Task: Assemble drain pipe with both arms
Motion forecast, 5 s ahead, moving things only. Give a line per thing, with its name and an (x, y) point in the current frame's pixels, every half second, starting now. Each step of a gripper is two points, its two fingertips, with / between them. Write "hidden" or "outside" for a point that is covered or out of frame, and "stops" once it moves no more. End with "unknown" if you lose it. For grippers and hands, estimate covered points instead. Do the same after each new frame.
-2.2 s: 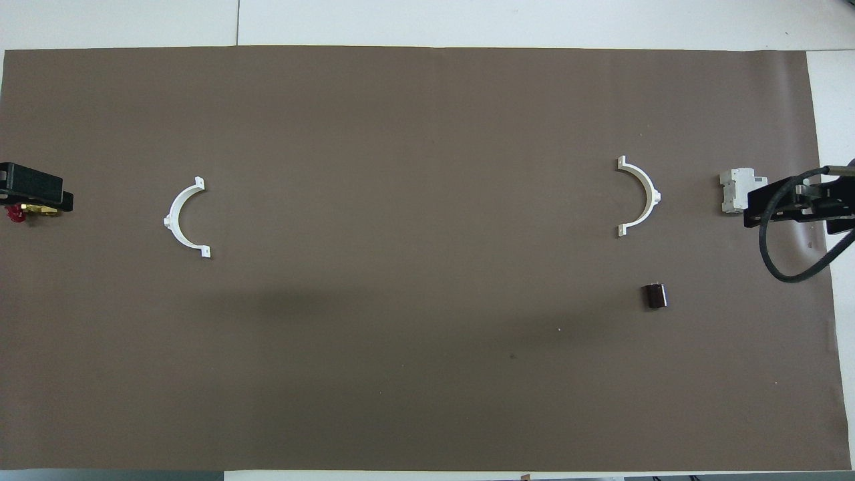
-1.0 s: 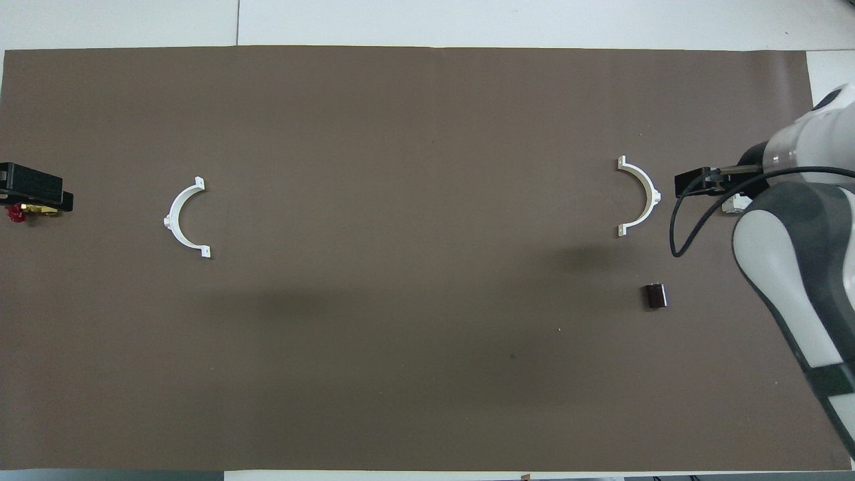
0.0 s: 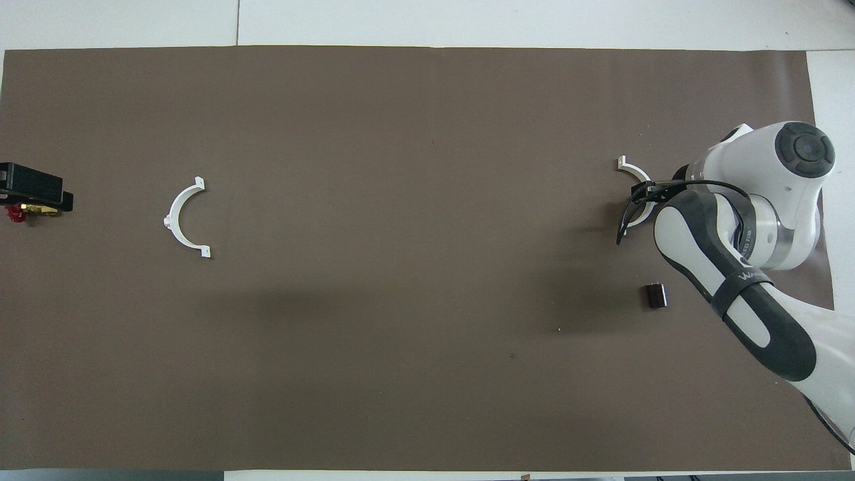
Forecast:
white half-ring pipe clamp: (639, 196) (639, 196) (612, 185) (478, 209) (455, 219) (450, 223) stops
white half-ring pipe clamp: (187, 218) (187, 218) (187, 218) (187, 218) (187, 218) (187, 218) (187, 218) (187, 218) (188, 216) (204, 205) (282, 196)
robot's left gripper: (63, 201)/outside (63, 201)/outside (63, 201)/outside (63, 201)/outside (65, 206)/outside (93, 198)/(27, 204) (155, 215)/(102, 220) (182, 213)/(141, 217) (175, 216)/(163, 217) (183, 206)/(173, 207) (267, 194)/(256, 194)
robot's right gripper: (678, 198)/(638, 198) (666, 199)/(644, 199) (634, 187)/(624, 187) (492, 210)/(481, 210) (475, 222)/(465, 221) (469, 226)/(457, 225) (510, 194)/(462, 190) (696, 201)/(625, 191) (787, 231)/(707, 221) (791, 226)/(712, 220) (810, 224)/(730, 217)

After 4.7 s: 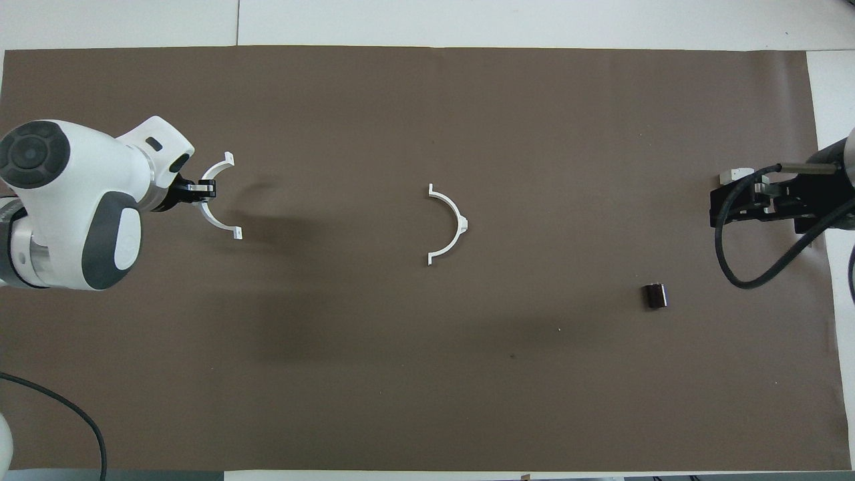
white half-ring pipe clamp: (218, 196) (323, 196) (394, 221) (402, 223) (408, 223) (412, 223) stops
robot's left gripper: (203, 195)/(192, 195) (306, 195)/(295, 195) (385, 216)/(375, 216) (396, 215)/(386, 214) (401, 220)/(392, 219) (402, 220)/(392, 219) (402, 220)/(392, 218) (403, 219)/(393, 218) (404, 218)/(394, 217) stops
robot's right gripper: (797, 224)/(717, 218) (815, 223)/(735, 216) (830, 222)/(750, 215) (829, 222)/(749, 215) (827, 222)/(747, 216) stops

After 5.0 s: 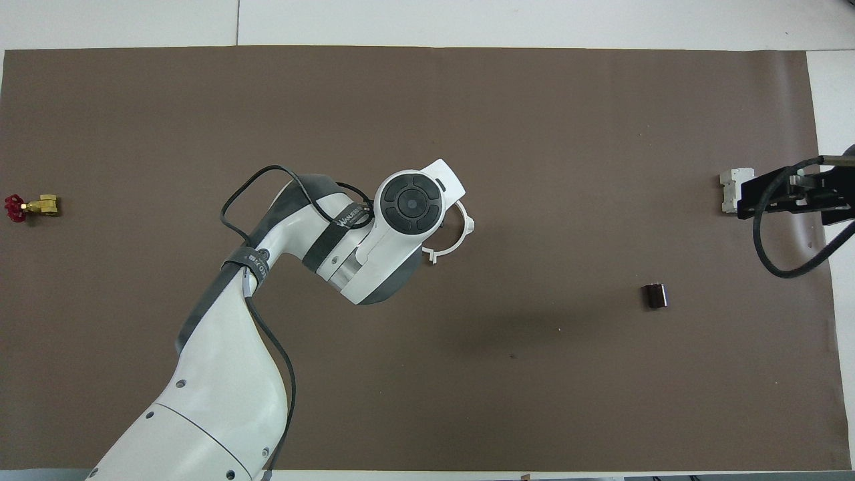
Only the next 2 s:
robot's left gripper: (411, 216)/(391, 213) (418, 213)/(372, 207) (316, 187)/(262, 191) (204, 181)/(147, 187) (92, 195)/(23, 202)

